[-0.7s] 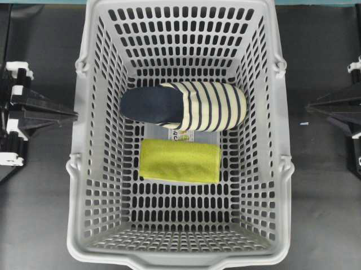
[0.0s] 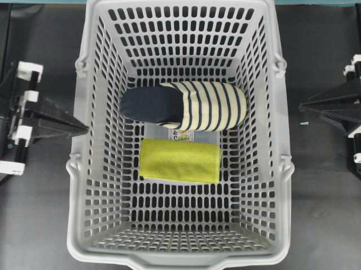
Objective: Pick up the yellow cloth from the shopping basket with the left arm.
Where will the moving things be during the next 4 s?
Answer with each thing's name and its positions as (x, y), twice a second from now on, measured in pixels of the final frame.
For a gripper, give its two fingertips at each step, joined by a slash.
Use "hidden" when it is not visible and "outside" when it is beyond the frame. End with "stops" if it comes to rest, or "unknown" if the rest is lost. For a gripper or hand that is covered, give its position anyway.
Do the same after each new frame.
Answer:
yellow cloth: (179, 161) (179, 161) (179, 161) (179, 161) (179, 162) (179, 163) (178, 163) (179, 151) (177, 138)
left gripper: (89, 128)/(89, 131) (105, 124)/(104, 131) (123, 123)/(122, 135) (153, 132)/(149, 156) (176, 139)/(171, 173) (175, 147)/(171, 173) (173, 154)/(172, 162) (172, 140)/(171, 147) (169, 125)/(168, 132)
right gripper: (300, 105)/(300, 108) (299, 94)/(300, 115) (298, 86)/(300, 121) (297, 86)/(300, 121) (297, 86)/(300, 121) (297, 86)/(300, 121) (298, 86)/(300, 121) (299, 85)/(302, 121) (302, 84)/(305, 120)

